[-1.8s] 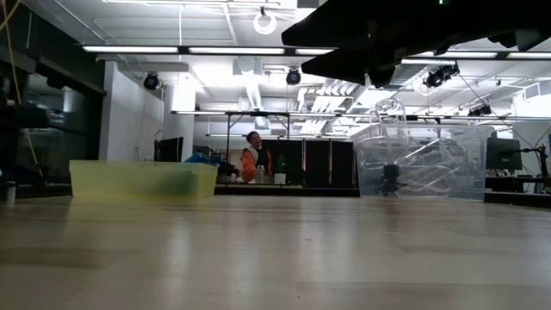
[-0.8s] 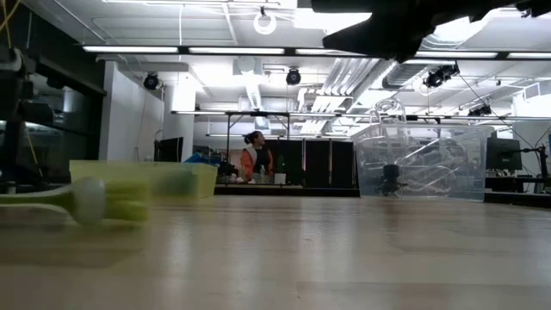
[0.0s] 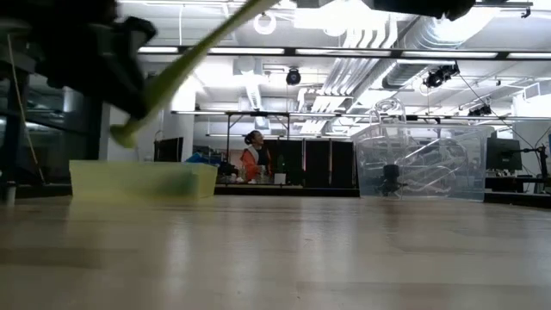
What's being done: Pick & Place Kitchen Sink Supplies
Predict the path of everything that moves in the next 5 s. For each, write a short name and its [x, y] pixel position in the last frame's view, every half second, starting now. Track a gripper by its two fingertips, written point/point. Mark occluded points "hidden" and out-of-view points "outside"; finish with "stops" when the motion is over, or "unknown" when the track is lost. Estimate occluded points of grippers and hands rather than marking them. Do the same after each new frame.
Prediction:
green dish brush: [207, 44] [273, 33] [281, 19] [283, 14] [285, 10] [286, 9] [286, 9] [287, 9] [359, 15] [429, 17] [496, 13]
robot's left gripper: [152, 112]/[144, 115] [250, 82]/[250, 80] [271, 57]/[272, 55] [282, 33]/[285, 31] [285, 31]/[286, 28] [285, 31]/[286, 28] [285, 31]/[286, 28] [285, 33]/[287, 25] [272, 50]/[277, 42] [263, 66]/[267, 58] [262, 67]/[267, 59]
robot's right gripper: outside/[373, 5] outside/[398, 6] [358, 2]/[367, 41] outside outside outside outside outside outside outside outside

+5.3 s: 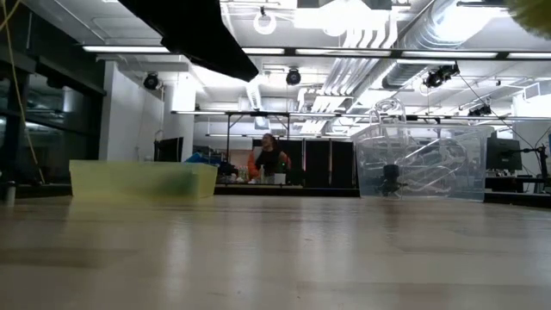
green dish brush: [536, 10] [545, 65] [548, 73] hidden hidden hidden hidden hidden hidden hidden hidden
robot's left gripper: [252, 78]/[257, 75] [244, 75]/[248, 73] [228, 98]/[229, 91] [195, 76]/[189, 61] [179, 89]/[167, 74] [153, 71]/[136, 48] [179, 84]/[167, 70] [183, 98]/[173, 87] [184, 98]/[176, 88] [181, 92]/[169, 79] [182, 74]/[175, 63]
robot's right gripper: outside outside outside outside outside outside outside/[502, 0] [456, 14]/[441, 32] [433, 49]/[420, 63] [432, 52]/[423, 64] [440, 61]/[432, 72]

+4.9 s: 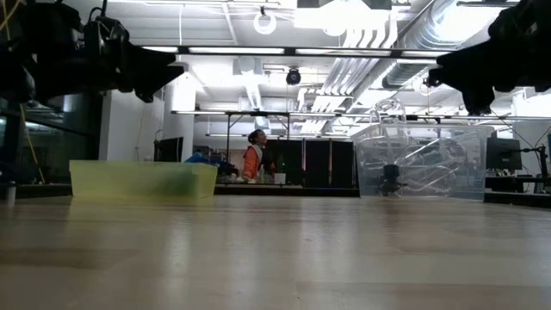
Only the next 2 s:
robot's left gripper: [181, 74]/[174, 62] [177, 55]/[168, 43] [147, 10]/outside [130, 3]/outside [139, 26]/[120, 3]

